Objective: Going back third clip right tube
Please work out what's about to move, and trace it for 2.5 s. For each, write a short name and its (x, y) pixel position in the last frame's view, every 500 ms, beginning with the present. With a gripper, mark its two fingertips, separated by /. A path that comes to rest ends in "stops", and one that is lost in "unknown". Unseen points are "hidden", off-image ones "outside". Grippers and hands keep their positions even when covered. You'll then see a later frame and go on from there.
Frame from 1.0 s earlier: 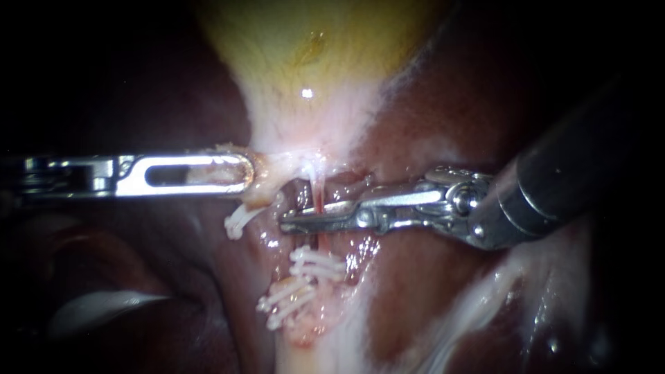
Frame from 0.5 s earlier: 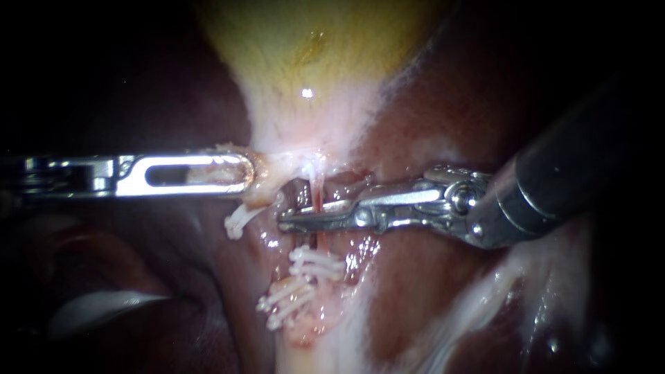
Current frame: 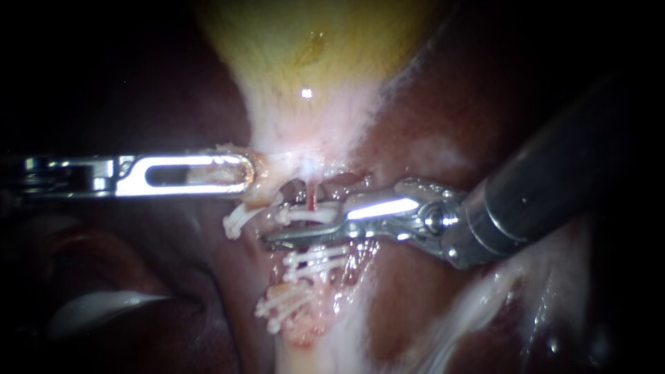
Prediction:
white surgical clip: (309, 215) (318, 214) (320, 214) (320, 214) (321, 213) (328, 211)
left gripper: (253, 173)/(250, 168) (253, 173)/(250, 168) (253, 173)/(250, 169) (253, 173)/(250, 169) (258, 173)/(255, 168) (279, 169)/(275, 164)
right gripper: (281, 199)/(261, 240) (301, 192)/(288, 236) (339, 191)/(328, 245) (376, 186)/(376, 250) (403, 184)/(406, 250) (403, 183)/(406, 250)

